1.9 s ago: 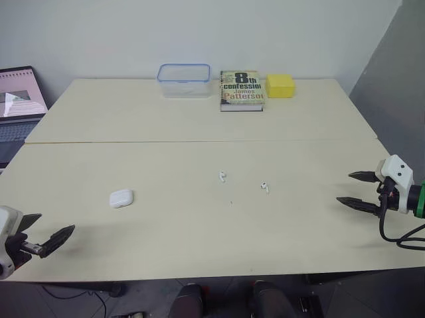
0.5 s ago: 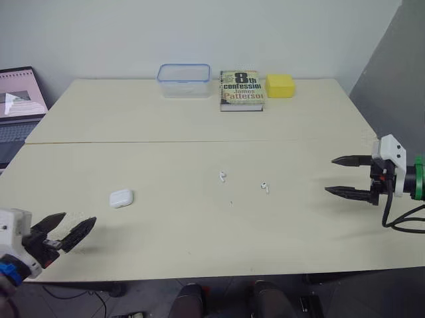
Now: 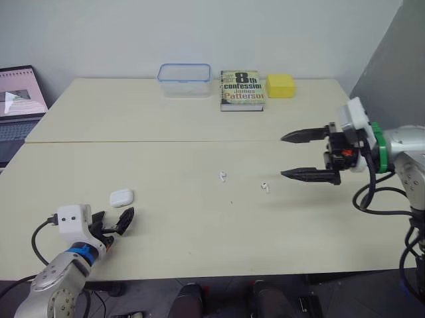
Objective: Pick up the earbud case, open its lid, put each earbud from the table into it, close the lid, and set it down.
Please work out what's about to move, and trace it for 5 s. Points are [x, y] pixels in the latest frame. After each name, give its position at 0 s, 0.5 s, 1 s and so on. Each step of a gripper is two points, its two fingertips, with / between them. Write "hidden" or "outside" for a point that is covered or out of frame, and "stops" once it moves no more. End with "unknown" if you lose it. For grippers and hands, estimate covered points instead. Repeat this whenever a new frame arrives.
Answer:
white earbud case: [122, 197] [122, 197] [132, 197] [181, 195] [221, 196] [233, 196] [235, 195] [239, 194] [261, 187] [253, 202] [251, 204]
left gripper: [105, 211]/[133, 207] [107, 203]/[136, 199] [122, 197]/[151, 195] [174, 189]/[194, 201] [218, 185]/[229, 207] [232, 183]/[237, 211] [231, 183]/[237, 211] [226, 182]/[233, 211] [209, 195]/[217, 220] [242, 185]/[252, 213] [246, 187]/[253, 218]
right gripper: [280, 139]/[280, 173] [257, 145]/[262, 178] [256, 151]/[261, 183] [259, 168]/[261, 199] [257, 187]/[252, 210] [238, 194]/[230, 207] [239, 195]/[230, 206] [243, 194]/[237, 204] [265, 183]/[261, 195] [256, 194]/[256, 208] [254, 197]/[254, 211]

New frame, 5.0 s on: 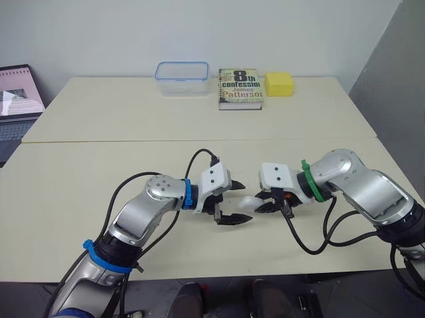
white earbud case: [251, 204] [250, 204] [250, 203] [245, 204] [241, 198] [239, 198] [228, 185] [178, 165] [161, 160] [164, 160] [169, 160]
left gripper: [246, 187]/[253, 218] [246, 193]/[251, 213] [246, 197]/[251, 210] [241, 199]/[247, 212] [238, 194]/[244, 206] [237, 196]/[243, 207] [226, 187]/[233, 196] [178, 168]/[188, 172] [160, 165]/[171, 167] [163, 164]/[174, 167] [168, 164]/[178, 167]
right gripper: [254, 197]/[254, 211] [253, 196]/[253, 211] [253, 196]/[253, 210] [260, 185]/[264, 211] [247, 171]/[250, 205] [241, 167]/[241, 199] [253, 157]/[252, 189] [304, 161]/[295, 189] [328, 176]/[318, 207] [280, 174]/[269, 193] [228, 169]/[216, 176]

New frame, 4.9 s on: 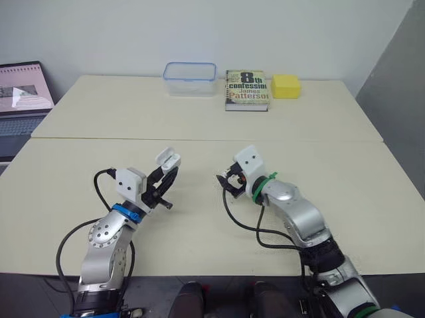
white earbud case: [169, 160] [170, 161] [172, 163] [174, 167] [175, 170] [177, 173] [180, 176] [185, 175] [192, 172] [198, 167] [203, 164]
white earbud: [224, 176] hidden [243, 197] [284, 217] [313, 231] [315, 232] [315, 232] [307, 224] [293, 211] [242, 179] [202, 154]
left gripper: [167, 164]/[178, 167] [168, 164]/[179, 167] [170, 167]/[181, 169] [172, 171]/[183, 175] [173, 174]/[184, 178] [175, 176]/[186, 179] [178, 179]/[188, 182] [183, 178]/[193, 182] [190, 176]/[201, 179] [197, 170]/[208, 174] [202, 166]/[213, 170]
right gripper: [229, 169]/[216, 176] [223, 170]/[214, 176] [232, 184]/[228, 191] [276, 214]/[278, 222] [300, 221]/[306, 237] [311, 214]/[318, 236] [314, 217]/[317, 236] [302, 215]/[303, 229] [288, 207]/[288, 217] [240, 174]/[237, 182] [202, 147]/[196, 155]

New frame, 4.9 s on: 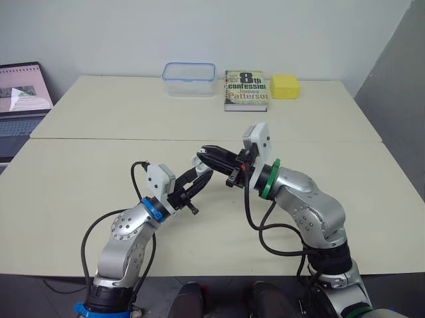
white earbud: [202, 153] [202, 158] [201, 164] [202, 165] [202, 165] [203, 166] [203, 167] [202, 168] [202, 171] [201, 173] [203, 175]
white earbud: hidden hidden hidden hidden [266, 187] [266, 187] [266, 187] [279, 197] [299, 212] [319, 227] [324, 231]
left gripper: [202, 166]/[213, 170] [202, 166]/[213, 170] [202, 166]/[213, 170] [202, 166]/[213, 170] [202, 165]/[213, 169] [202, 166]/[213, 170] [202, 167]/[213, 171] [202, 168]/[213, 173] [202, 171]/[212, 175] [201, 173]/[211, 177] [203, 175]/[213, 179]
right gripper: [202, 146]/[197, 154] [202, 151]/[192, 162] [201, 156]/[188, 171] [245, 171]/[231, 192] [317, 194]/[304, 221] [308, 194]/[294, 214] [279, 187]/[263, 197] [277, 194]/[264, 200] [293, 210]/[288, 217] [309, 226]/[311, 234] [317, 221]/[320, 238]

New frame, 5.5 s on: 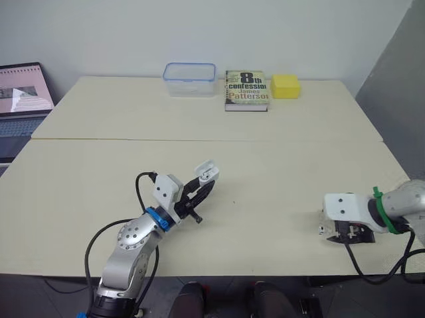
white earbud case: [207, 172] [208, 173] [208, 174] [210, 175] [213, 175] [216, 174] [219, 174] [228, 177] [256, 194] [256, 205] [257, 204]
white earbud: [205, 176] [206, 177] [206, 178] [208, 179] [211, 178] [214, 178] [217, 177] [225, 180] [250, 193] hidden hidden
white earbud: [325, 231] [308, 221] [292, 210] [273, 199] [252, 186] [231, 174] [224, 171] [234, 177] [262, 193] hidden hidden
left gripper: [205, 176]/[215, 180] [206, 177]/[215, 181] [206, 178]/[216, 183] [208, 179]/[217, 183] [212, 178]/[221, 183] [215, 178]/[224, 183] [217, 177]/[227, 183] [225, 180]/[234, 188] [252, 196]/[258, 207] [253, 204]/[258, 215] [254, 202]/[260, 213]
right gripper: [323, 211]/[326, 239] [305, 206]/[307, 227] [288, 201]/[288, 215] [270, 193]/[268, 203] [250, 180]/[247, 189] [230, 167]/[226, 176] [231, 161]/[224, 175] [251, 161]/[242, 180] [281, 173]/[279, 181] [262, 188]/[261, 192] [260, 195]/[259, 198]

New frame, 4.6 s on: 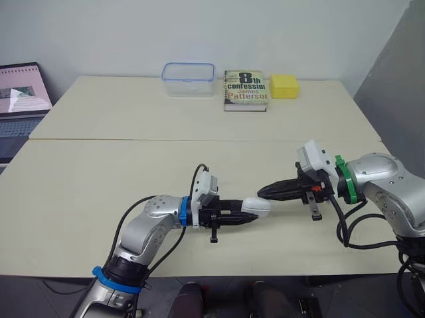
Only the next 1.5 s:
white earbud case: [256, 207] [257, 203] [248, 202] [237, 201]
left gripper: [253, 205]/[258, 217] [255, 201]/[261, 212] [241, 202]/[250, 213] [223, 203]/[236, 216]
right gripper: [258, 191]/[257, 195] [261, 196]/[259, 199] [268, 200]/[267, 203] [277, 203]/[276, 206]

